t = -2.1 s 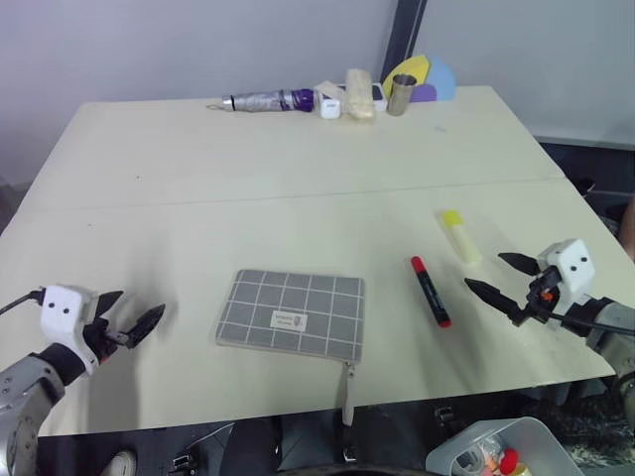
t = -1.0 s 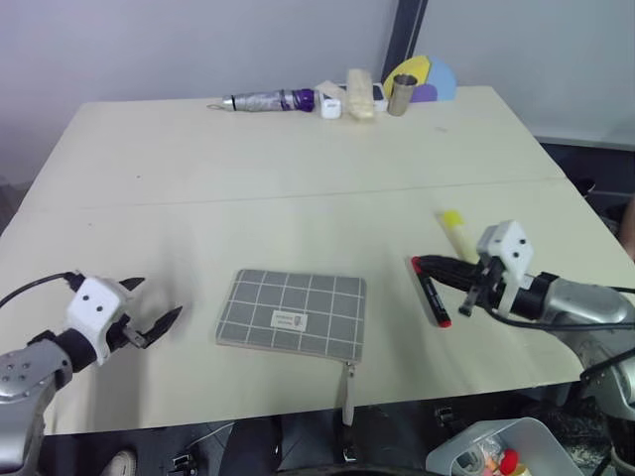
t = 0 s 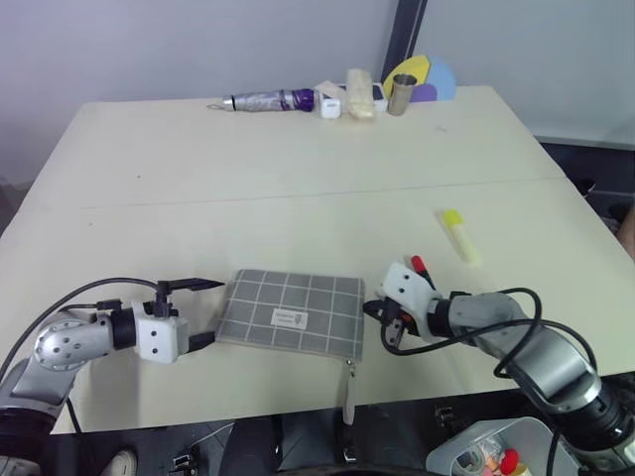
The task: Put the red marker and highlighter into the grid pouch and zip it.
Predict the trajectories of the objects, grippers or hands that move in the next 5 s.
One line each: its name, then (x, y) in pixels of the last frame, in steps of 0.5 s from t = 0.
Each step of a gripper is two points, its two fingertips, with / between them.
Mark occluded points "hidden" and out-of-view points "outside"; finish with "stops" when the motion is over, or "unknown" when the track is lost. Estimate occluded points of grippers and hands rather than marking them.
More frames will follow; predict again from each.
gray grid zipper pouch: (293, 313) (295, 282) (301, 245) (307, 208) (323, 215) (331, 215) (338, 215) (355, 213) (357, 210) (347, 205) (357, 212)
red-capped black marker: (431, 292) (430, 290) (429, 289) (429, 288) (429, 288) (429, 288) (429, 288) (429, 288) (429, 288) (432, 288) (435, 277)
left gripper: (226, 284)/(228, 332) (239, 273)/(240, 309) (252, 260)/(256, 280) (266, 247)/(272, 250) (283, 250)/(289, 253) (292, 249)/(298, 252) (302, 248)/(307, 251) (312, 245)/(317, 248) (314, 237)/(318, 240) (308, 233)/(313, 236) (321, 240)/(326, 243)
right gripper: (365, 304)/(362, 308) (372, 275)/(363, 285) (386, 241)/(370, 257) (401, 207)/(377, 230) (373, 215)/(356, 231) (354, 224)/(343, 234) (334, 233)/(330, 237) (319, 255)/(314, 262) (341, 252)/(327, 272) (432, 257)/(407, 281) (446, 289)/(435, 298)

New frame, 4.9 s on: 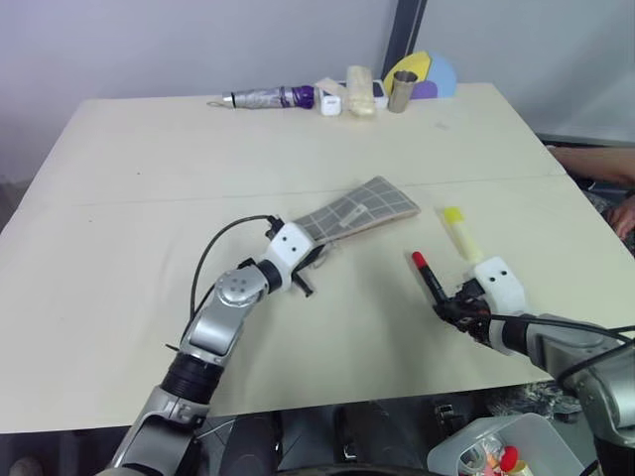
gray grid zipper pouch: (356, 212) (359, 210) (363, 209) (370, 214) (379, 232) (380, 228) (377, 220) (373, 212) (370, 205) (377, 215) (387, 224)
red-capped black marker: (435, 286) (435, 241) (435, 243) (429, 241) (379, 249) (381, 237) (378, 222) (374, 214) (372, 206) (378, 218) (380, 227)
yellow highlighter: (462, 234) (465, 235) (465, 235) (469, 236) (469, 236) (469, 236) (464, 234) (448, 229) (424, 230) (427, 238) (431, 245)
left gripper: (320, 241)/(325, 244) (322, 238)/(327, 241) (325, 238)/(330, 241) (330, 243)/(335, 246) (339, 261)/(342, 266) (338, 255)/(342, 259) (334, 244)/(340, 247) (332, 237)/(337, 240) (332, 231)/(337, 234) (337, 239)/(342, 242) (343, 247)/(347, 250)
right gripper: (444, 298)/(433, 307) (451, 251)/(443, 260) (450, 250)/(442, 259) (447, 249)/(440, 259) (384, 244)/(380, 251) (452, 246)/(431, 265) (489, 247)/(462, 265) (472, 238)/(452, 255) (449, 236)/(435, 252) (451, 242)/(438, 257) (452, 239)/(438, 259)

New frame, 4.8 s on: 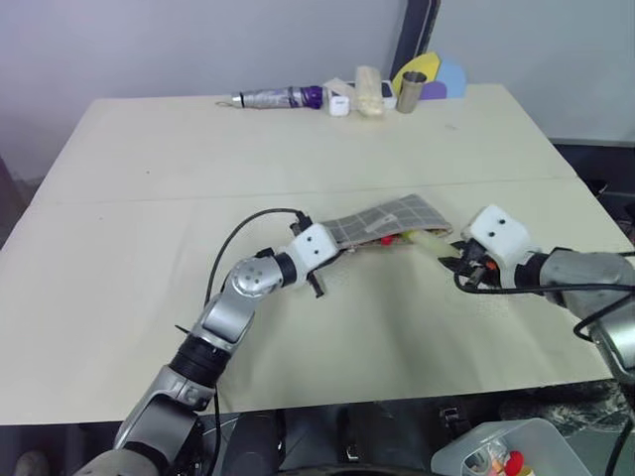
gray grid zipper pouch: (386, 222) (388, 226) (391, 230) (388, 228) (379, 223) (370, 218) (371, 219) (375, 220) (383, 225) (386, 227) (388, 235)
yellow highlighter: (427, 242) (437, 249) (447, 257) (451, 269) (441, 288) (432, 307) (437, 307) (446, 302) (425, 259) (408, 258) (412, 260)
left gripper: (342, 246)/(346, 249) (343, 248)/(348, 251) (344, 249)/(349, 253) (341, 247)/(346, 251) (333, 242)/(337, 246) (324, 238)/(329, 241) (326, 238)/(331, 241) (329, 238)/(334, 241) (336, 240)/(341, 243) (339, 242)/(344, 245) (346, 245)/(349, 249)
right gripper: (449, 244)/(438, 259) (456, 232)/(438, 259) (464, 221)/(439, 259) (465, 240)/(437, 279) (464, 266)/(435, 300) (463, 292)/(432, 321) (460, 297)/(435, 319) (460, 305)/(449, 321) (444, 262)/(431, 279) (427, 260)/(417, 277) (430, 260)/(422, 277)

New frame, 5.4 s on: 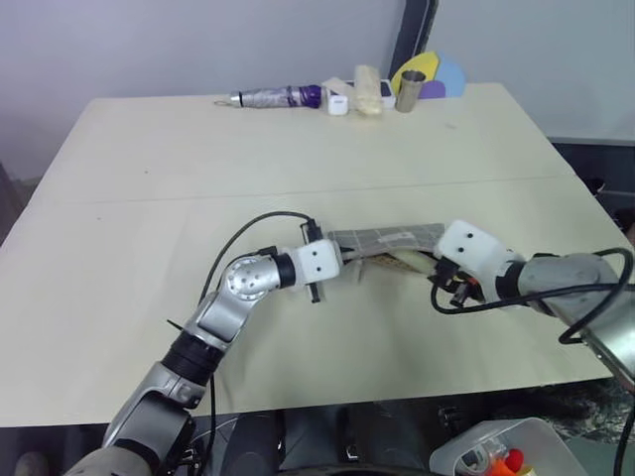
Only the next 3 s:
gray grid zipper pouch: (391, 246) (401, 230) (414, 206) (424, 186) (419, 190) (406, 207) (382, 233)
yellow highlighter: (417, 261) (417, 237) (424, 204) (429, 178) (424, 184) (413, 200) hidden
left gripper: (355, 249)/(356, 254) (363, 237)/(364, 242) (372, 221)/(374, 226) (380, 209)/(382, 214) (375, 212)/(378, 217) (353, 220)/(358, 226) (317, 228)/(331, 249)
right gripper: (433, 259)/(427, 277) (423, 246)/(410, 266) (417, 229)/(395, 251) (408, 215)/(381, 236) (392, 216)/(381, 222) (438, 216)/(433, 220) (496, 226)/(482, 238)

